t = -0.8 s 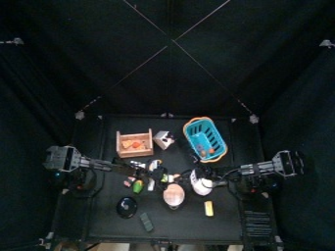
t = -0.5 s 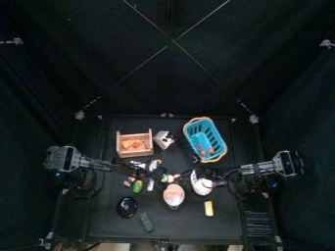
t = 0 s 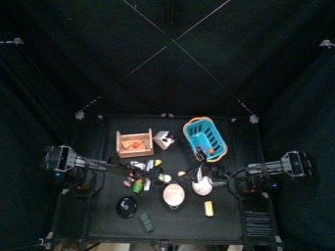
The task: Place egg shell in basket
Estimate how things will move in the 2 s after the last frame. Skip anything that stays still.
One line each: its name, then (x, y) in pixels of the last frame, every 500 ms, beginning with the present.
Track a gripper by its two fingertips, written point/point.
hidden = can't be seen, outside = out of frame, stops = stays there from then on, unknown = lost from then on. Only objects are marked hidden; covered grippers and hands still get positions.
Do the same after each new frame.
beige egg shell: (182, 174) (190, 162) (197, 152) (198, 150) (199, 147)
robot's right gripper: (180, 177)/(183, 173) (182, 173)/(185, 169) (195, 153)/(199, 150) (202, 148)/(208, 145) (202, 149)/(209, 146)

